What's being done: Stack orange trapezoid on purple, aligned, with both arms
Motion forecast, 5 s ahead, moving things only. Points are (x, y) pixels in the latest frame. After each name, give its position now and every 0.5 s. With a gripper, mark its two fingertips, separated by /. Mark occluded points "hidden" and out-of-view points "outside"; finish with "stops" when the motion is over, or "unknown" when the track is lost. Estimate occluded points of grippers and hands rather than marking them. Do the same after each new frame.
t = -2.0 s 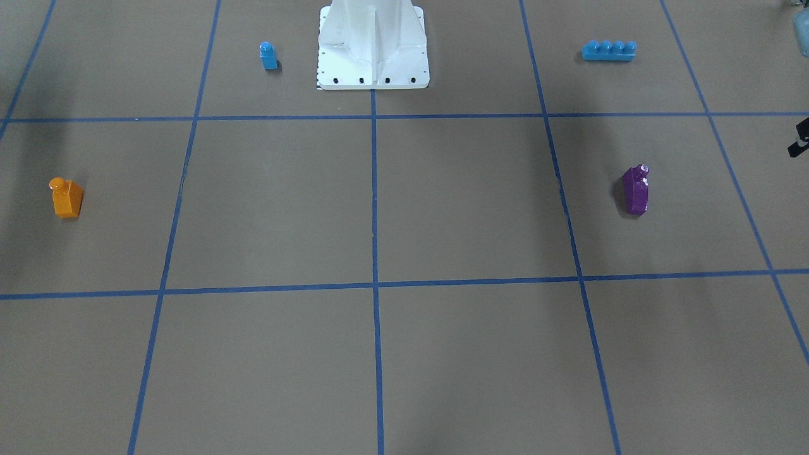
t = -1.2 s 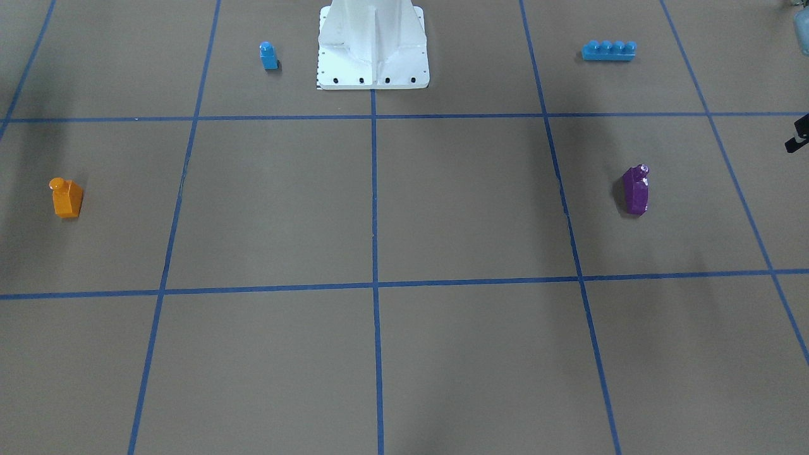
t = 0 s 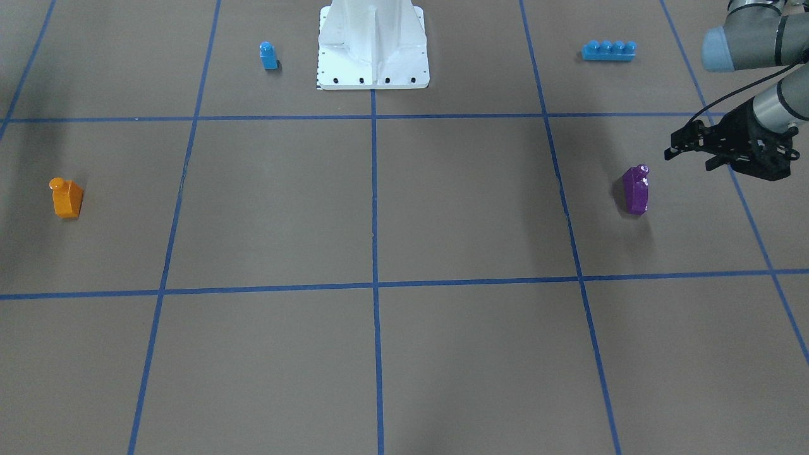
purple trapezoid block: (636, 190) (636, 190) (636, 190) (631, 188) (620, 185) (527, 175) (436, 180) (397, 200) (370, 216) (373, 218) (376, 219)
robot's left gripper: (706, 167)/(667, 157) (675, 175)/(637, 167) (664, 180)/(627, 173) (649, 180)/(631, 177) (628, 173)/(614, 171) (547, 164)/(531, 164) (443, 164)/(427, 163) (396, 190)/(379, 189) (377, 200)/(361, 199) (374, 200)/(358, 200) (382, 207)/(367, 208)

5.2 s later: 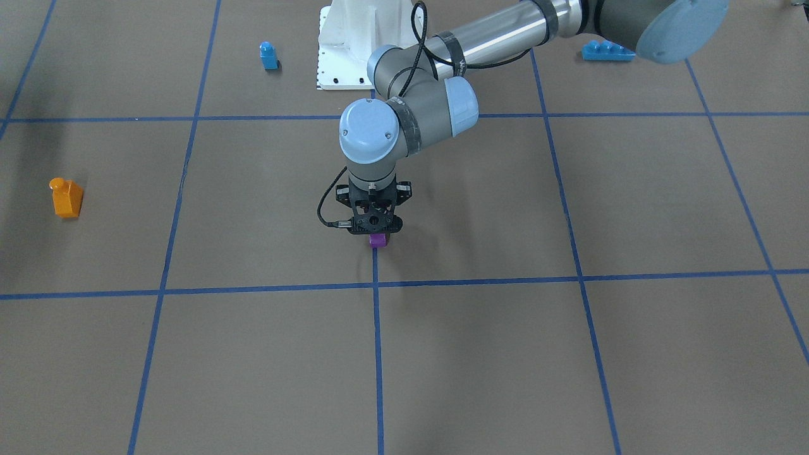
orange trapezoid block: (66, 198) (66, 198) (66, 198) (66, 198) (66, 198) (66, 198) (66, 198) (67, 198) (70, 198) (76, 199) (121, 206)
robot's left gripper: (384, 208)/(369, 208) (382, 207)/(367, 207) (382, 206)/(367, 206) (387, 205)/(360, 205) (408, 195)/(362, 194) (478, 168)/(431, 168) (491, 157)/(445, 160) (492, 156)/(447, 161) (497, 158)/(452, 163) (498, 159)/(453, 164) (509, 152)/(465, 157)
robot's right gripper: outside outside outside outside outside (24, 171)/outside (63, 178)/(16, 185) (76, 188)/(30, 195) (83, 190)/(41, 197) (86, 194)/(69, 199) (128, 200)/(111, 204)

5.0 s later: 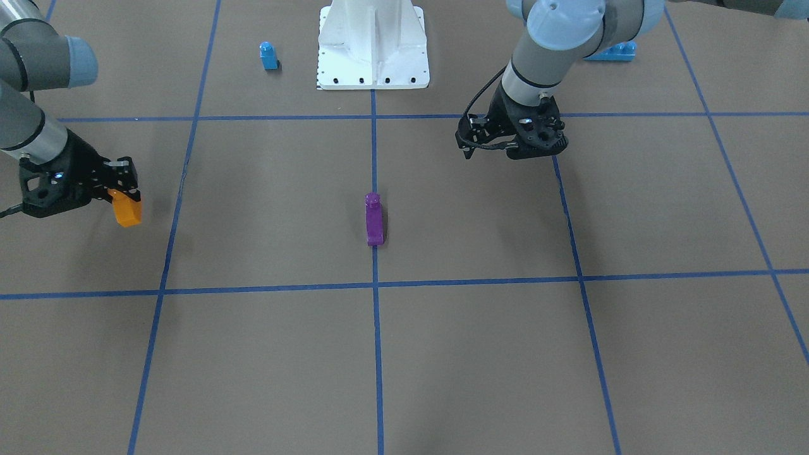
orange trapezoid block: (124, 206) (242, 202) (342, 199) (363, 198) (369, 196) (370, 197) (372, 197) stops
robot's left gripper: (513, 150)/(469, 155) (556, 144)/(511, 143) (597, 143)/(551, 144) (606, 145)/(560, 147) stops
robot's right gripper: (136, 201)/(119, 205) (261, 199)/(244, 202) (353, 195)/(335, 197) (377, 197)/(360, 198) (380, 194)/(363, 196) (380, 197)/(363, 200) (381, 196)/(364, 199) (380, 199)/(364, 202) stops

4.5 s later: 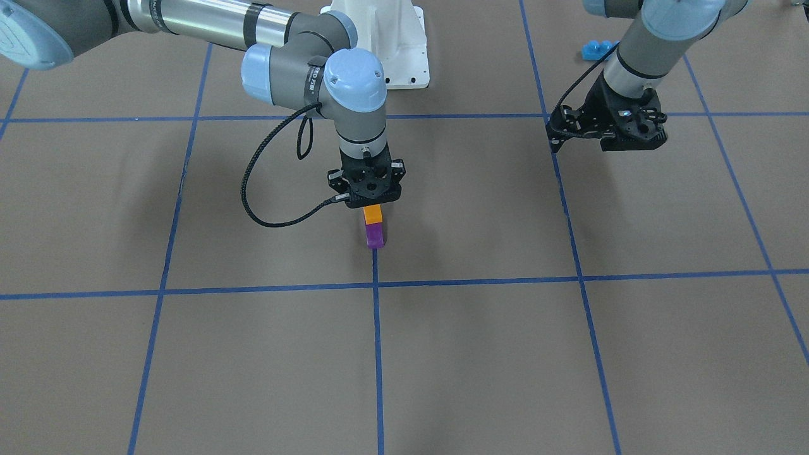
robot's left gripper: (602, 148)/(556, 149) (602, 148)/(556, 149) (601, 148)/(556, 149) (601, 148)/(556, 149) (599, 148)/(554, 150) (602, 149)/(556, 150) (658, 155)/(608, 150) (780, 168)/(728, 157) outside/(797, 159) stops
robot's right gripper: (380, 203)/(363, 206) (380, 203)/(363, 206) (379, 203)/(363, 205) (378, 204)/(361, 206) (385, 202)/(355, 205) (377, 194)/(330, 198) (254, 181)/(203, 185) (61, 181)/(2, 188) outside outside outside

